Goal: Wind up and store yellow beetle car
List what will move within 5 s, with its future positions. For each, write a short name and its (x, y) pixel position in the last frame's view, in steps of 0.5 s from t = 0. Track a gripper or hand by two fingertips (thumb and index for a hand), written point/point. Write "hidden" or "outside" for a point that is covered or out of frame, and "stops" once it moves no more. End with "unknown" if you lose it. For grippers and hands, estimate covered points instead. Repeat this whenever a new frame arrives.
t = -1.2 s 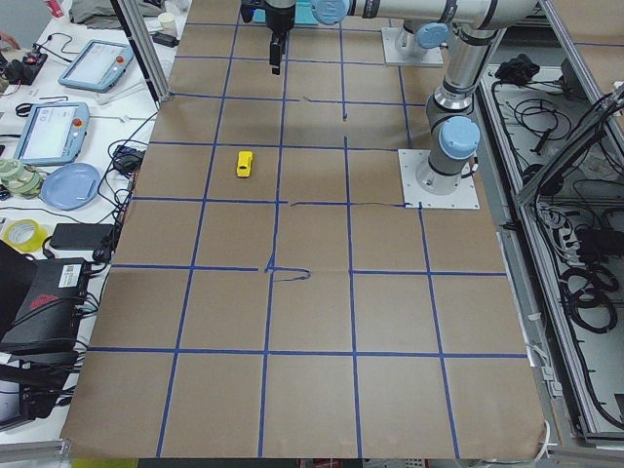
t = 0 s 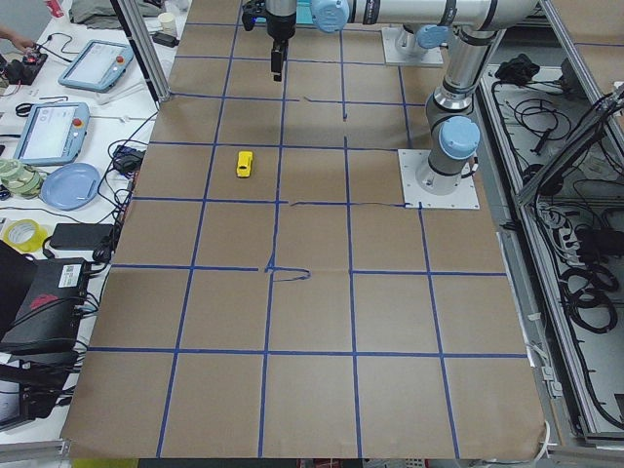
human hand: (25, 51)/(37, 47) (29, 47)/(38, 43) (32, 44)/(40, 39) (35, 40)/(41, 35) (33, 38)/(40, 36) outside outside outside outside outside outside
robot's left gripper: (278, 82)/(283, 63) (279, 84)/(283, 65) (279, 84)/(283, 64) (279, 85)/(283, 65) (279, 85)/(283, 66) (276, 86)/(276, 67) (276, 94)/(260, 78) (277, 119)/(252, 110) (265, 140)/(239, 135) (257, 152)/(232, 149) (257, 159)/(233, 157)
robot's right gripper: outside outside outside outside (284, 3)/outside (286, 5)/outside outside outside outside stops

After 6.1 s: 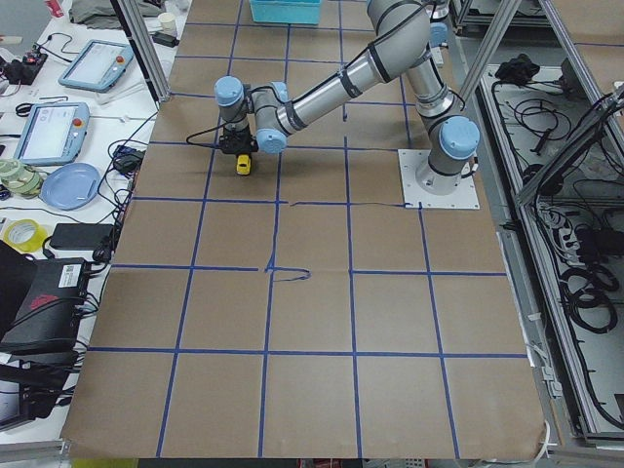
yellow beetle toy car: (244, 162) (245, 152) (246, 146) (247, 148) (248, 149) (248, 152) (248, 156) (248, 164) (248, 170) (249, 168) (250, 165)
robot's left gripper: (250, 156)/(239, 156) (248, 145)/(237, 145) (253, 138)/(242, 138) (255, 139)/(244, 139) (256, 141)/(245, 141) (255, 146)/(244, 146) (254, 154)/(243, 154) (255, 160)/(244, 160) (255, 165)/(244, 165) (255, 169)/(244, 169) (256, 166)/(238, 166)
robot's right gripper: outside outside outside outside outside (284, 4)/outside (298, 6)/outside (297, 2)/outside (284, 4)/outside (284, 10)/(289, 1) (296, 11)/outside

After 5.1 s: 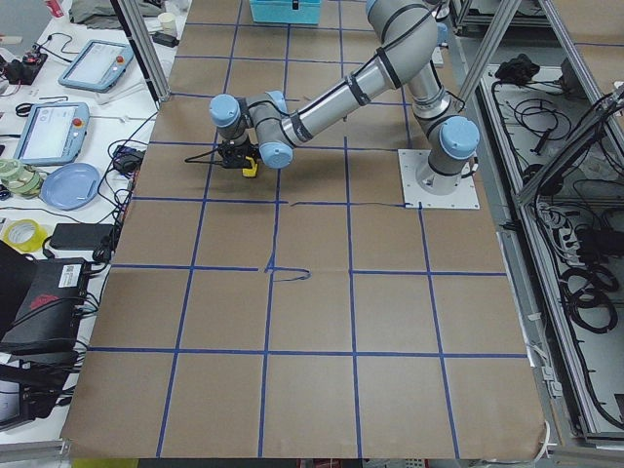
yellow beetle toy car: (251, 165) (257, 133) (265, 89) (272, 56) stops
robot's left gripper: (256, 162)/(237, 162) (255, 137)/(238, 133) (260, 110)/(244, 95) (277, 86)/(267, 66) (280, 85)/(279, 65) (280, 84)/(283, 64) (282, 84)/(286, 65) (284, 83)/(288, 63) stops
robot's right gripper: (297, 11)/outside (291, 7)/outside (289, 7)/outside (288, 7)/outside (292, 9)/outside (288, 20)/(289, 5) (284, 39)/(280, 24) (290, 43)/(275, 32) (284, 48)/(264, 43) (279, 52)/(258, 51) (279, 55)/(259, 55)

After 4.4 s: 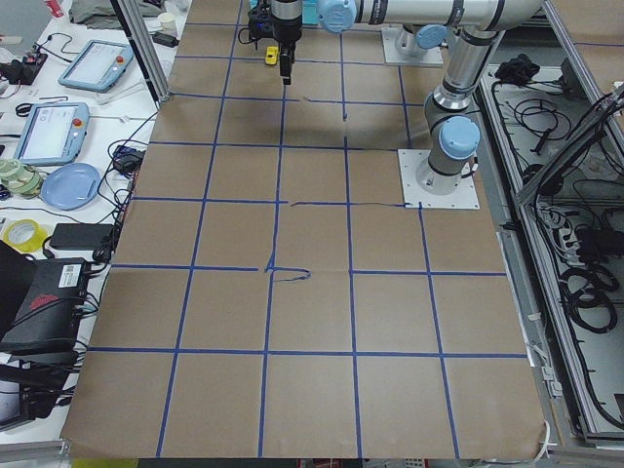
yellow beetle toy car: (272, 56) (272, 56) (272, 55) (272, 54) (271, 44) (268, 26) hidden hidden hidden hidden hidden
robot's right gripper: (279, 51)/(259, 50) (279, 55)/(259, 55) (283, 56)/(264, 56) (282, 56)/(266, 56) (276, 49)/(266, 49) (272, 19)/(262, 18) outside outside outside outside (292, 5)/(283, 5)

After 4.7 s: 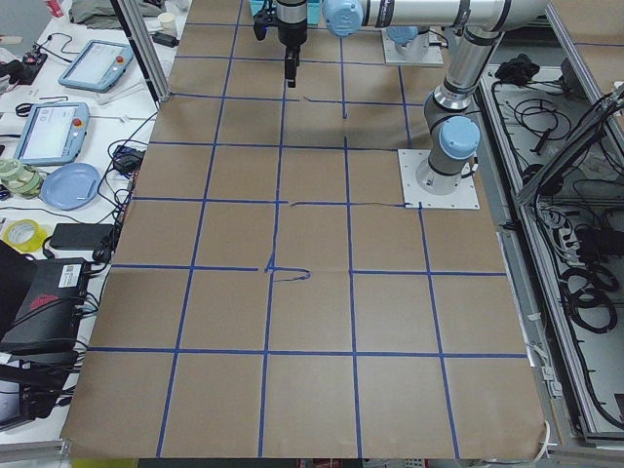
robot's right gripper: (290, 3)/(282, 3) (292, 4)/(283, 5) outside outside outside outside outside outside outside outside outside

